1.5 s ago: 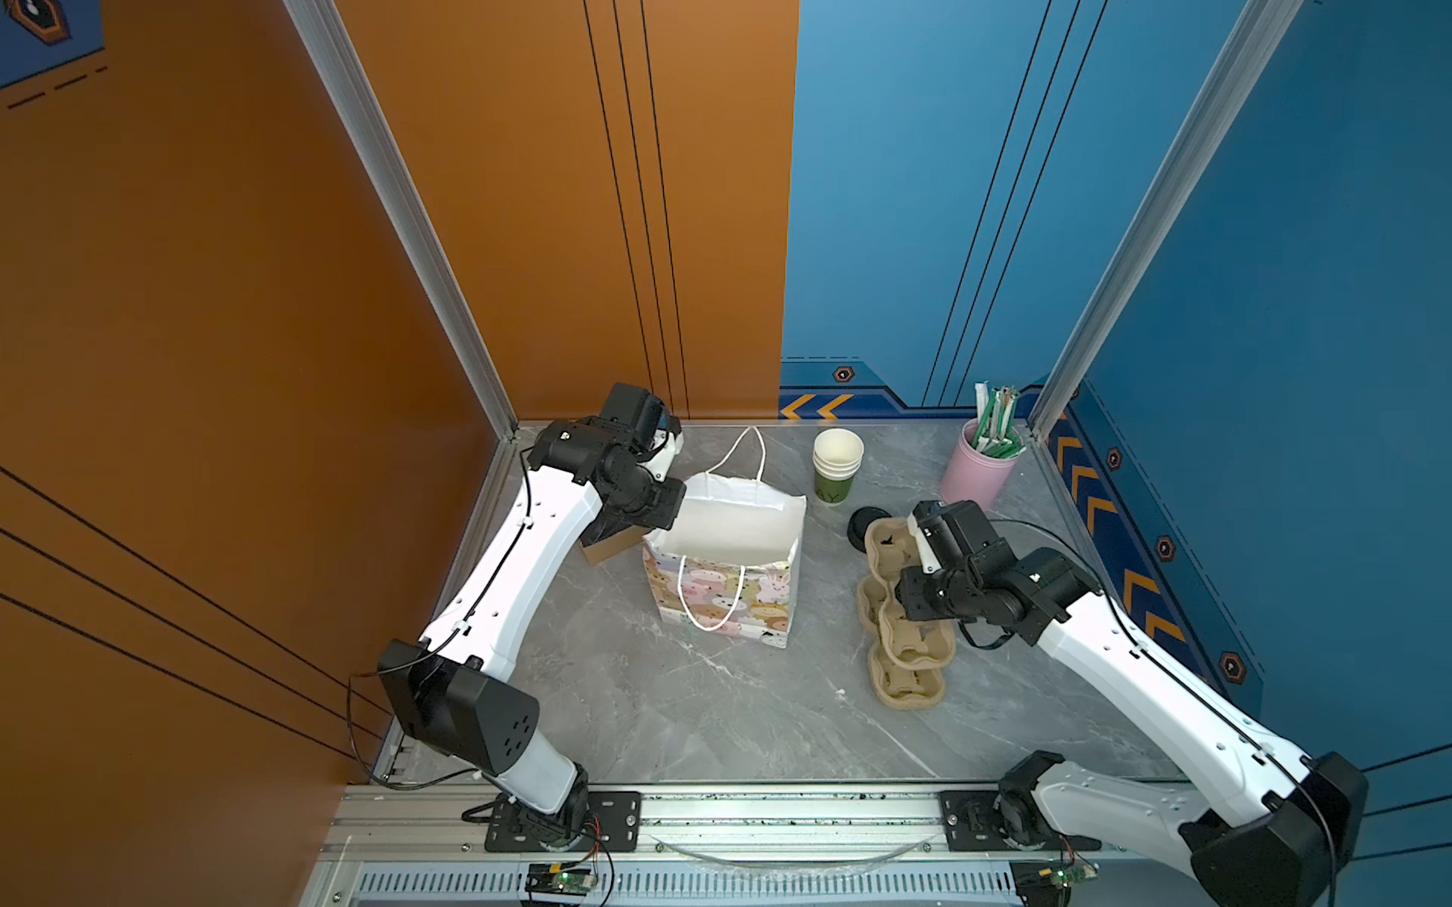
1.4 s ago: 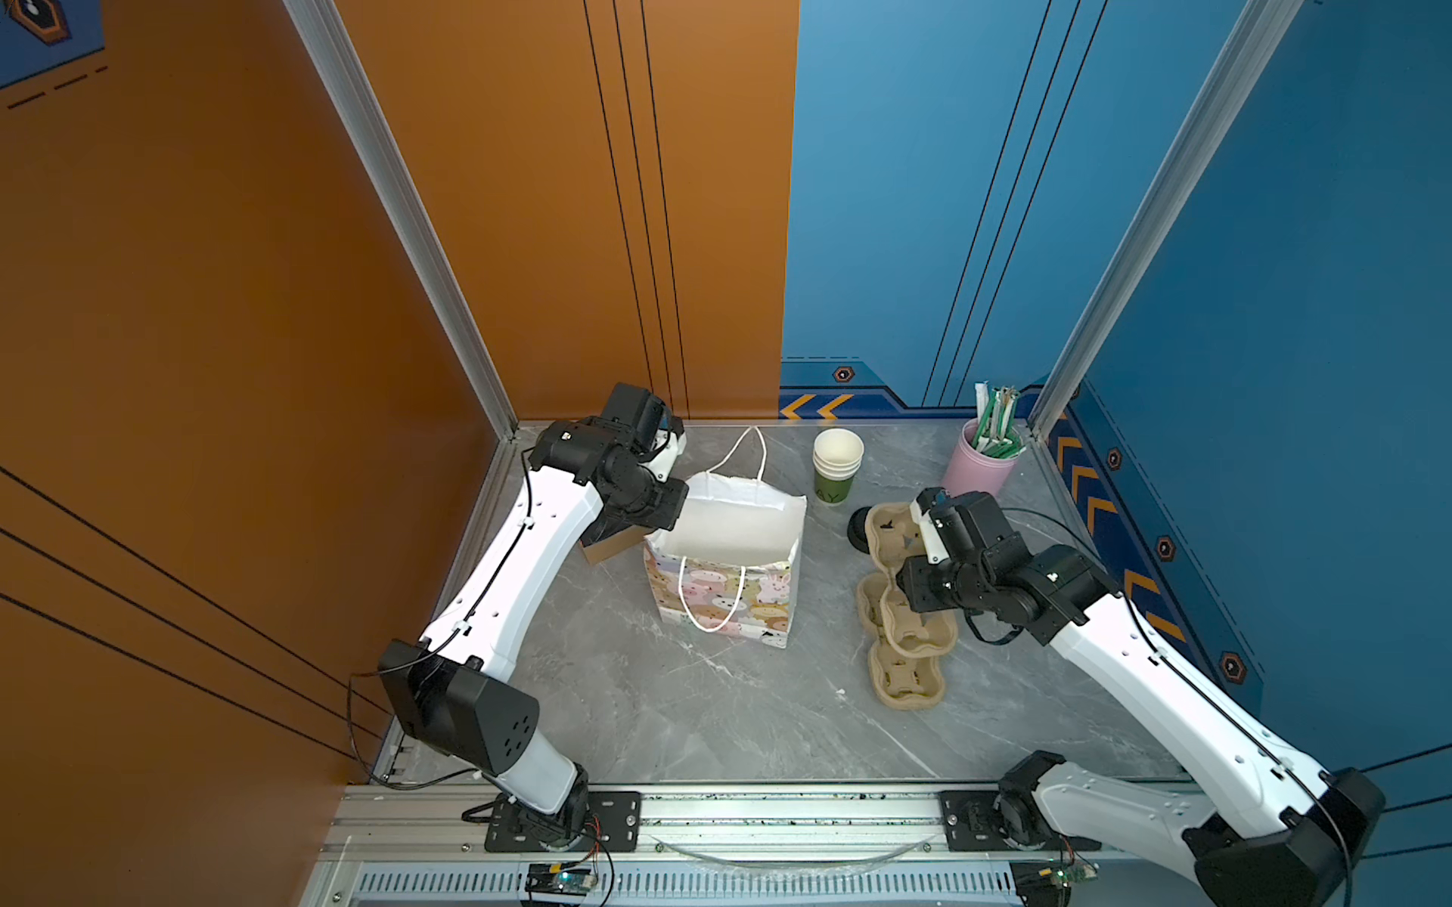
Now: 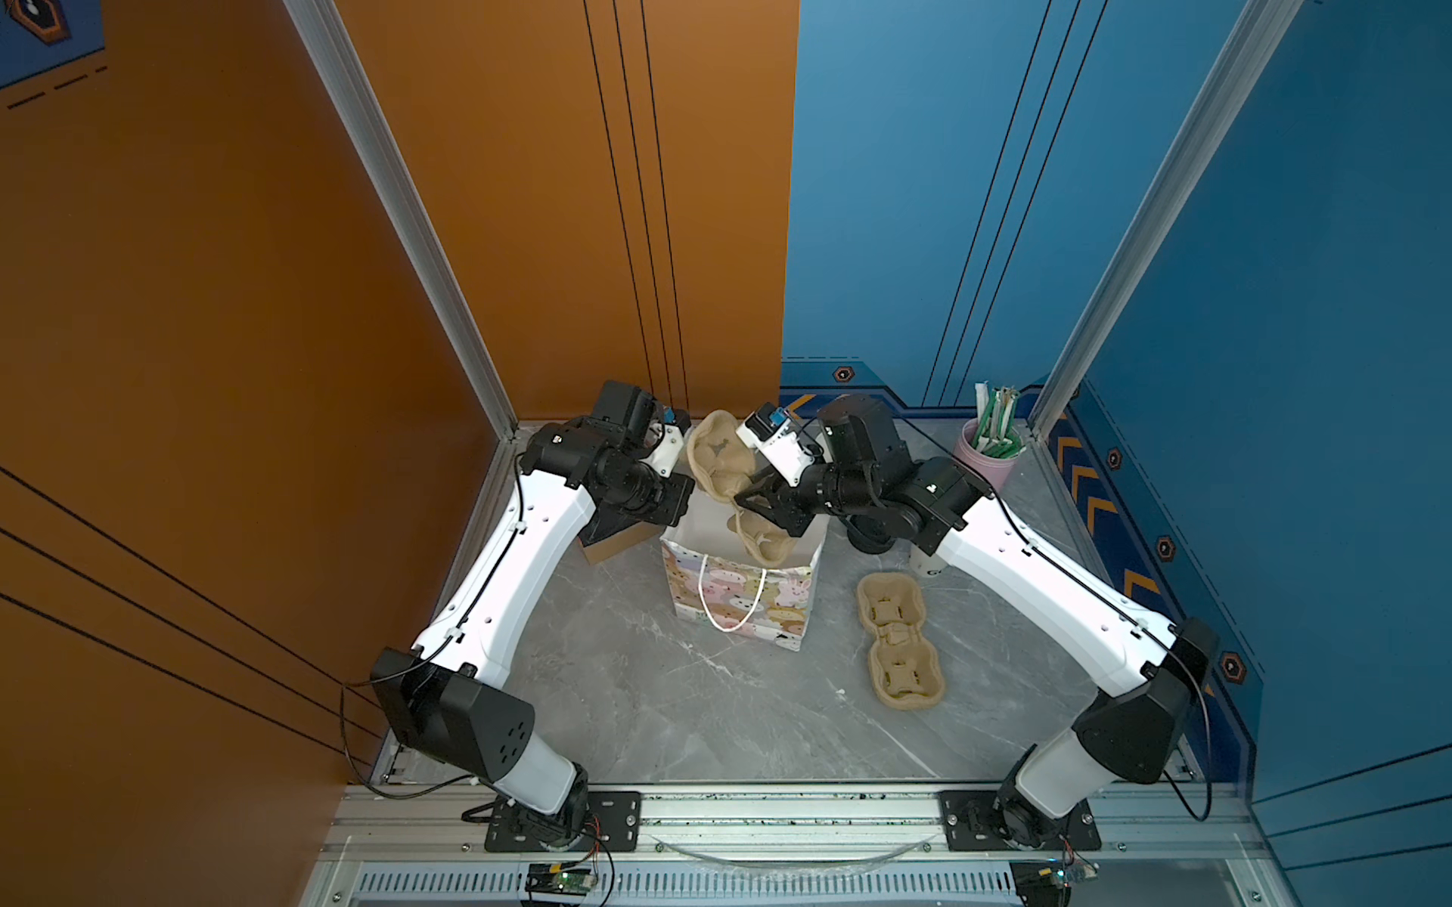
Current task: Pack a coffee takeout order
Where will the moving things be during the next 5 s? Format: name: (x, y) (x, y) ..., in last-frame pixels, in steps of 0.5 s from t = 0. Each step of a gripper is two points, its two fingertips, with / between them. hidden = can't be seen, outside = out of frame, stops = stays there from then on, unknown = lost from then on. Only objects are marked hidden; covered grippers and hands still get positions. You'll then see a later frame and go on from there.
brown pulp cup carrier: (742, 488) (748, 505) (754, 523) (757, 538) (753, 546) (748, 556) (742, 562) (735, 562) stops
patterned paper bag with white handles: (744, 567) (746, 556) (748, 545) (748, 538) (744, 540) (742, 544) (737, 542) (732, 542) stops
robot's left gripper: (685, 510)/(686, 510) (685, 489)/(686, 489) (686, 477)/(687, 477) (703, 480)/(704, 480) (705, 481)/(706, 481) (705, 478)/(705, 479) (704, 478)/(705, 479) (701, 479)/(702, 479) stops
robot's right gripper: (738, 498)/(749, 485) (754, 517)/(764, 503) (758, 543)/(768, 529) (754, 552)/(765, 537) (749, 556)/(760, 542) (733, 556)/(744, 543) (719, 555)/(731, 542) (711, 561)/(723, 548) (705, 559)/(719, 545) (709, 564)/(730, 542) (719, 560)/(749, 528)

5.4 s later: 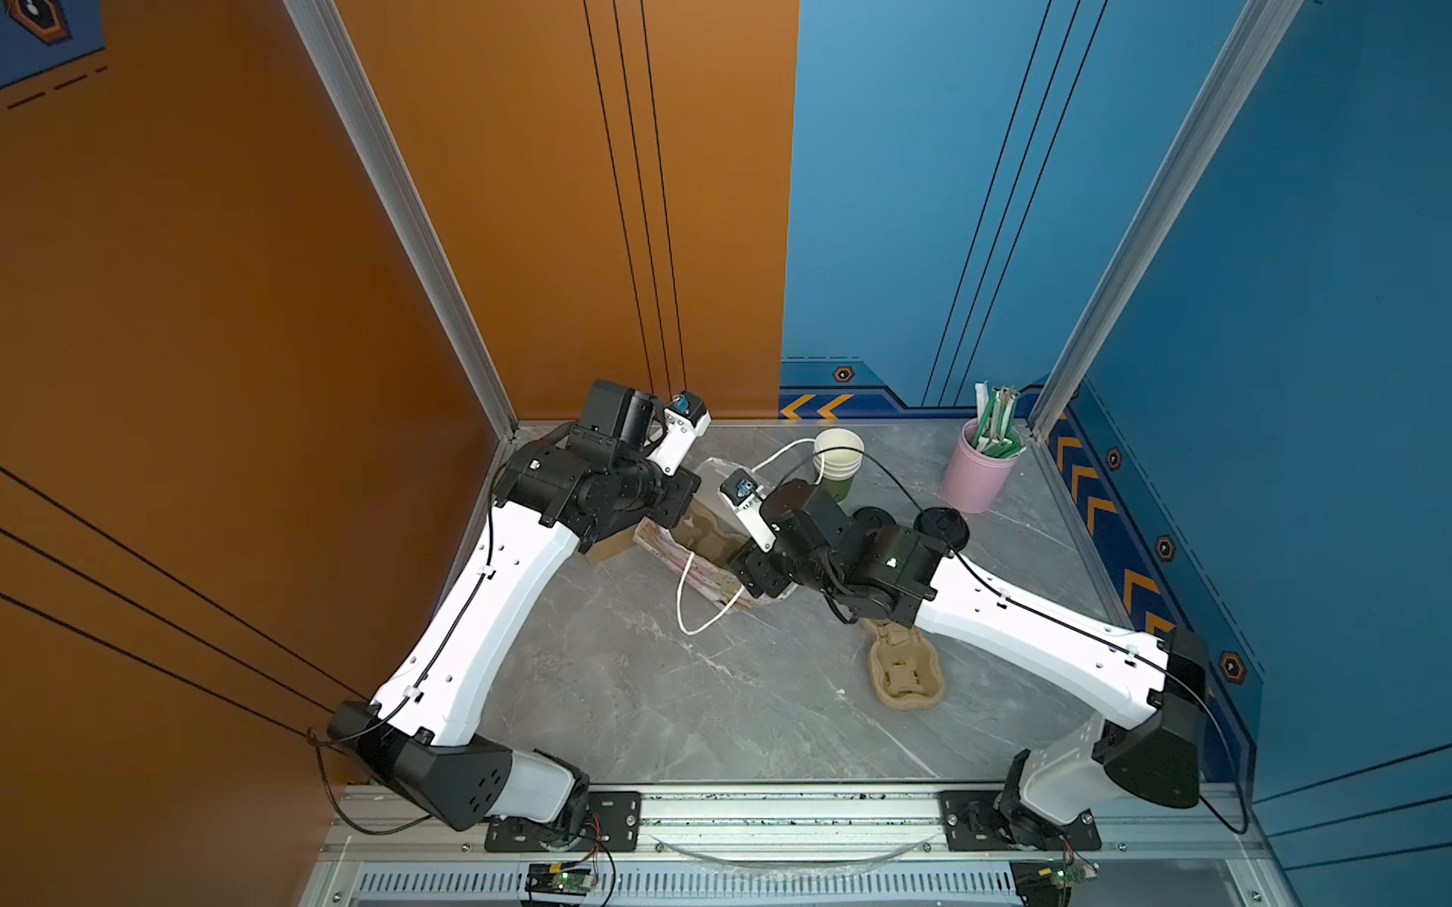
robot's left gripper: (689, 487)/(689, 488) (684, 489)/(685, 490) (680, 483)/(680, 484) (683, 479)/(684, 480) (685, 479)/(686, 479) (659, 482)/(660, 482) (622, 492)/(648, 489) (595, 483)/(653, 482) (594, 492)/(653, 497) stops
robot's right gripper: (728, 555)/(767, 516) (765, 528)/(816, 493) (775, 544)/(826, 510) (770, 558)/(819, 521) (766, 561)/(815, 525) (776, 551)/(825, 522) (806, 534)/(859, 512) (894, 515)/(957, 509) (917, 522)/(976, 519) (918, 528)/(976, 525) (913, 531)/(969, 527)

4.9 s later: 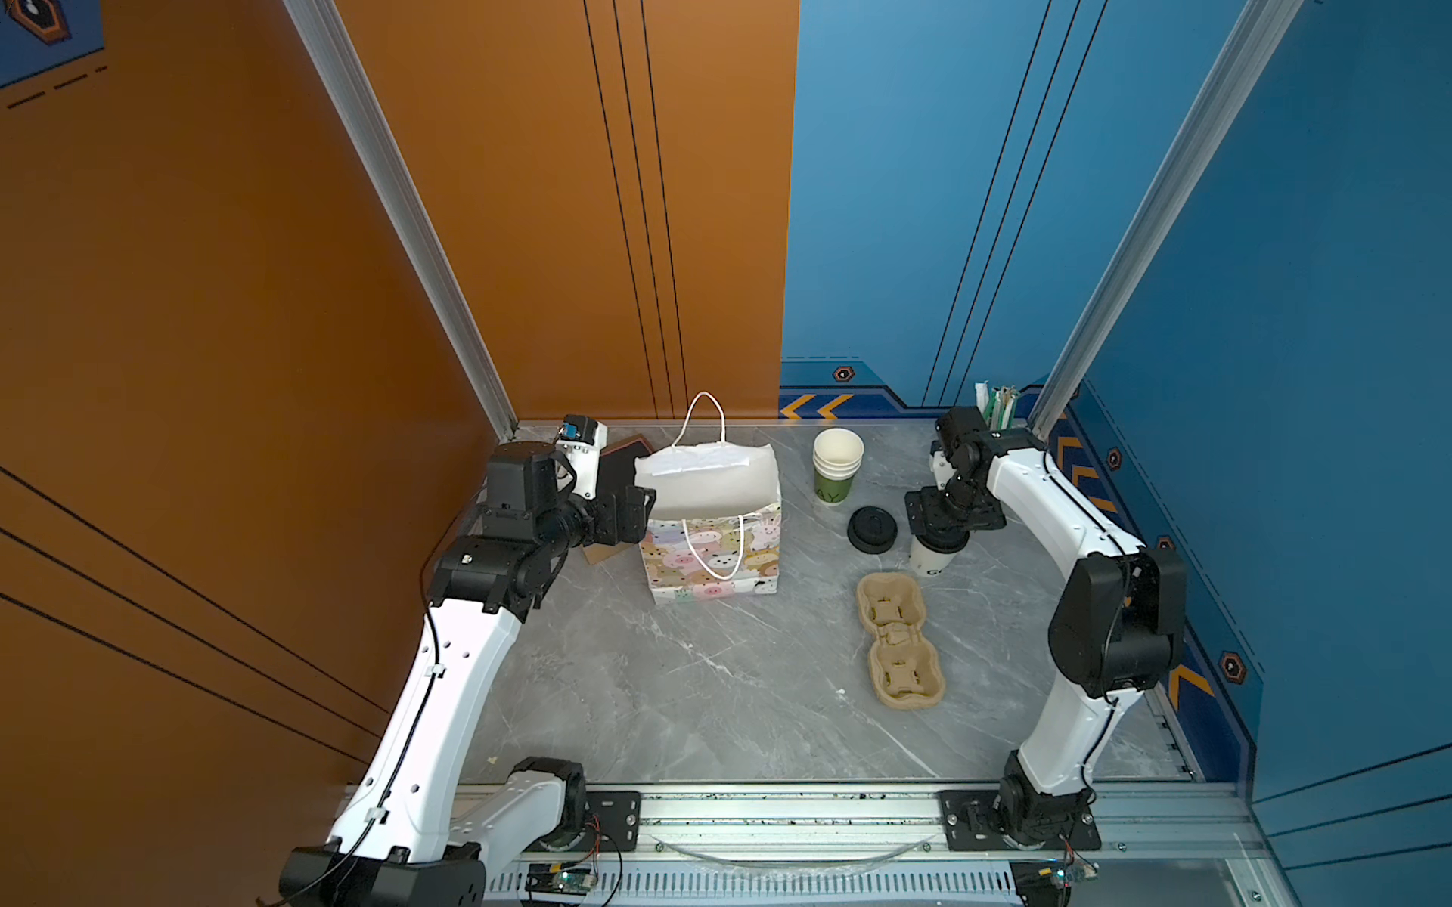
patterned paper bag with white handles: (710, 522) (710, 522) (710, 522) (710, 522) (710, 522) (710, 522) (710, 522) (712, 522) (717, 528) (723, 536) (730, 544)
white coffee cup with black lid: (935, 542) (935, 542) (935, 542) (935, 542) (937, 524) (923, 501) (903, 505) (897, 502) (894, 496) (891, 489) (889, 483)
robot's left gripper: (594, 487)/(654, 495) (594, 487)/(654, 495) (595, 488)/(654, 497) (595, 489)/(654, 498) (594, 490)/(654, 497) (602, 486)/(656, 486) (626, 489)/(646, 487) (644, 485)/(645, 485) (674, 492)/(675, 492) (670, 502)/(680, 500) (641, 512)/(674, 506)
robot's right gripper: (914, 530)/(970, 526) (911, 535)/(967, 532) (912, 536)/(964, 533) (913, 536)/(964, 533) (917, 519)/(969, 516) (905, 498)/(958, 491) (886, 501)/(938, 492) (884, 500)/(936, 490) (889, 491)/(942, 481) (881, 483)/(935, 471) (878, 484)/(931, 471)

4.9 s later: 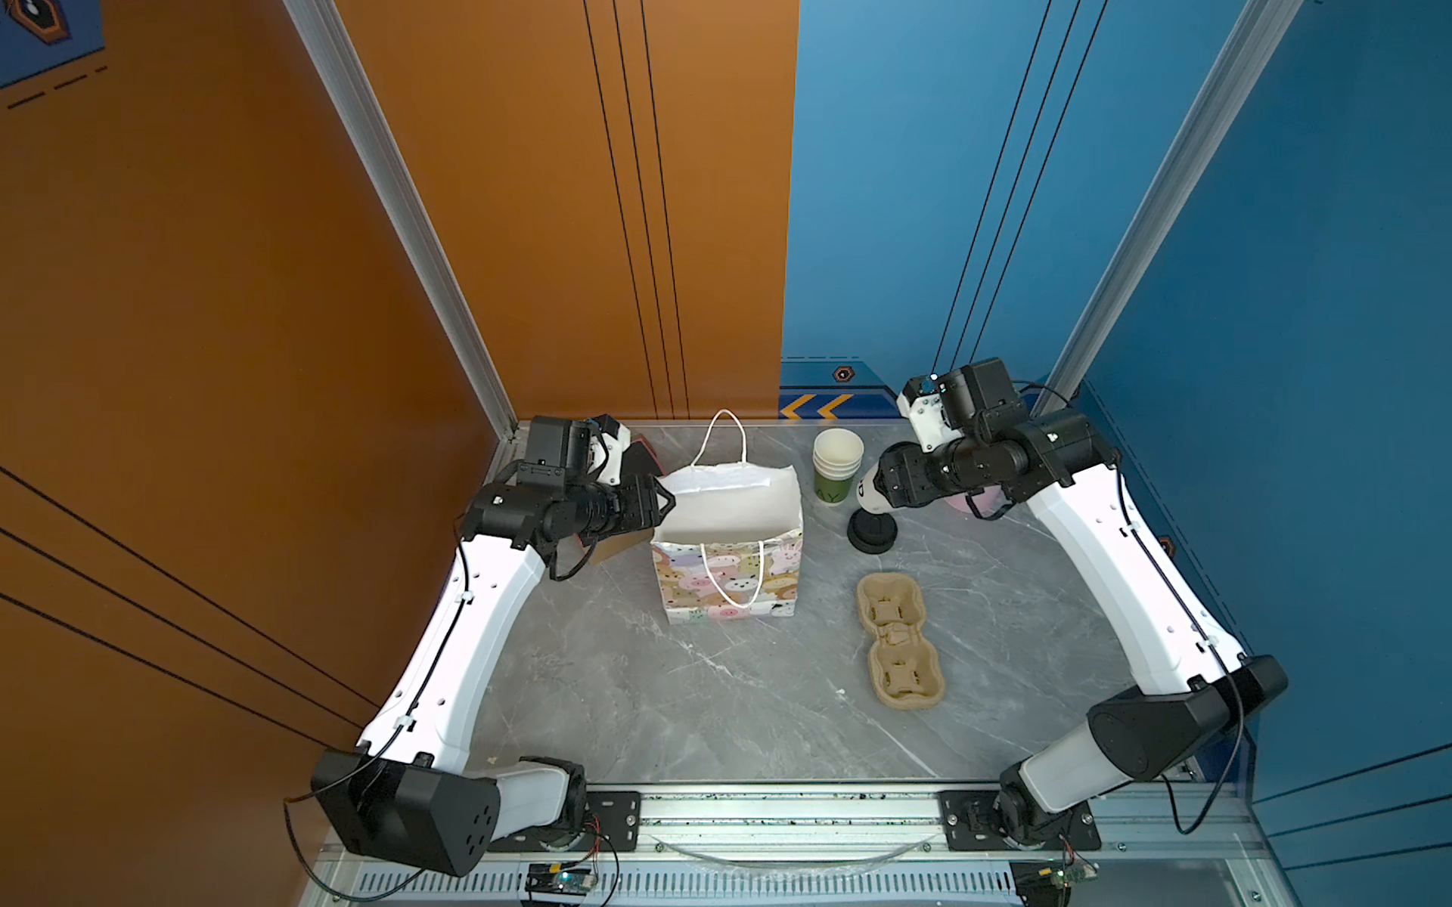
patterned paper bag with white handles: (728, 542) (738, 551) (748, 559) (752, 573) (755, 583) stops
white coffee cup with black lid: (889, 483) (888, 485) (886, 486) (884, 482) (874, 473) (855, 477) (817, 498) (776, 533) (767, 559) (768, 577) (773, 590)
robot's left gripper: (642, 509)/(674, 502) (659, 516)/(676, 514) (681, 508)/(681, 508) (698, 519)/(698, 519) stops
robot's right gripper: (878, 484)/(931, 471) (876, 485)/(930, 471) (876, 488)/(929, 474) (874, 485)/(927, 467) (869, 476)/(923, 454) (852, 488)/(903, 458) (811, 515)/(857, 479) (771, 544)/(812, 506) (754, 573)/(792, 534) (756, 591)/(792, 550) (763, 606)/(796, 565)

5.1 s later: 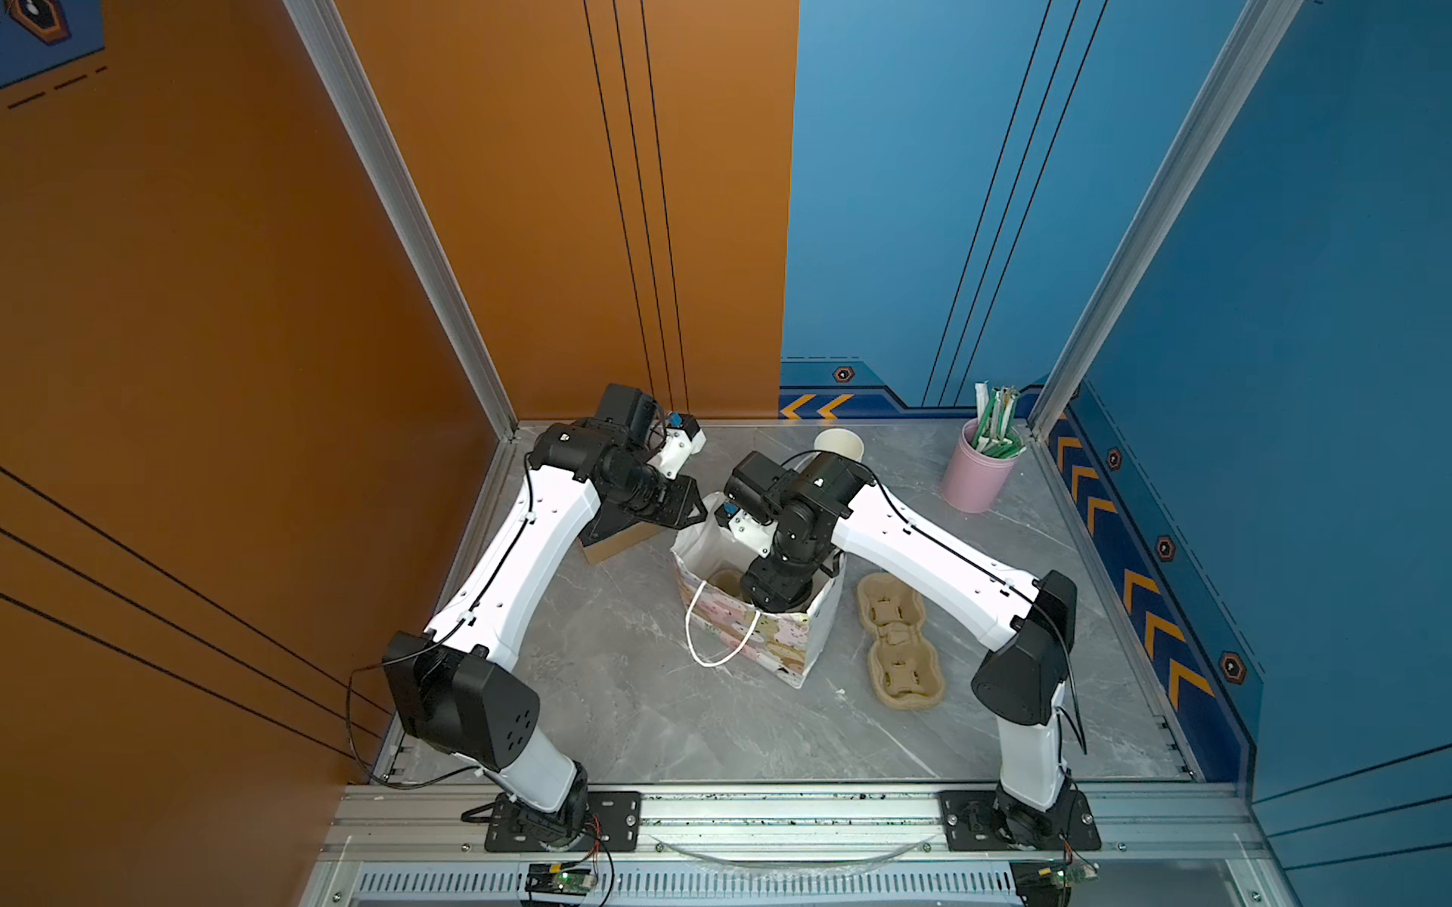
white coffee cup with black lid: (774, 592) (777, 598) (779, 601) (780, 603) (780, 603) (780, 603) (780, 603) (784, 603) (789, 608) stops
robot's right gripper: (762, 607)/(795, 566) (764, 616)/(796, 575) (764, 621)/(795, 580) (764, 620)/(796, 580) (764, 621)/(797, 579) (762, 621)/(797, 577) (757, 617)/(794, 571) (757, 613)/(795, 568) (750, 608)/(788, 564) (742, 598)/(782, 554) (746, 581)/(781, 544)

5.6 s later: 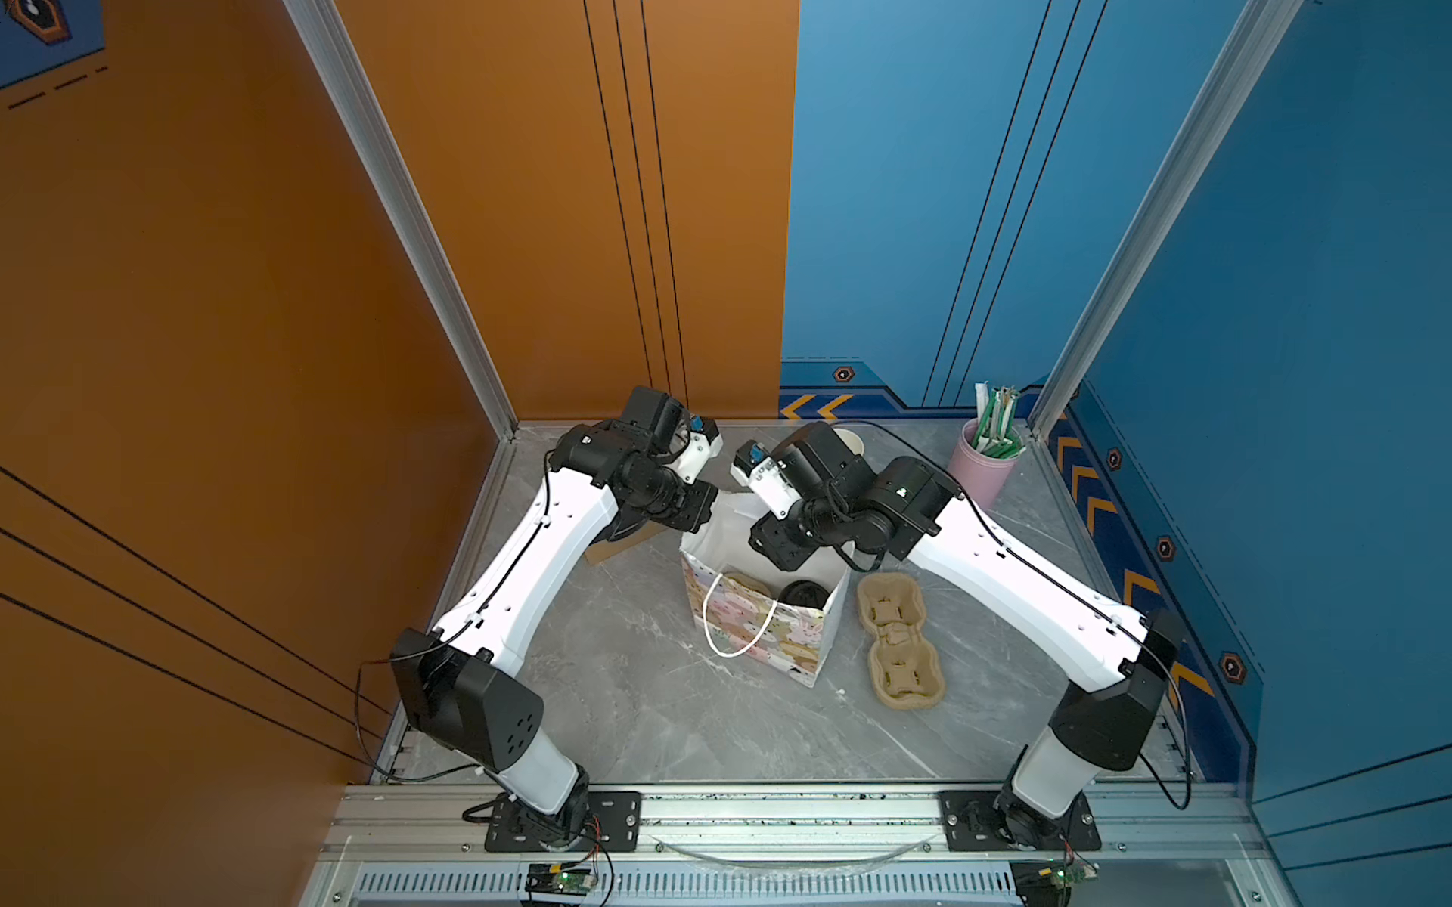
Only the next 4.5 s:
white wrapped straw: (980, 426) hidden (980, 426) (980, 426) hidden hidden hidden (978, 422) (960, 403) (921, 367)
robot's left gripper: (708, 517)/(709, 517) (690, 505)/(717, 514) (637, 467)/(693, 481) (595, 488)/(656, 496) stops
robot's right gripper: (752, 544)/(775, 523) (845, 456)/(873, 444) (989, 425)/(1022, 429) (971, 430)/(997, 434) (965, 432)/(991, 437) (970, 436)/(994, 440) (980, 434)/(982, 434) (979, 427)/(980, 427) (1017, 364)/(1019, 364) (959, 353)/(961, 353)

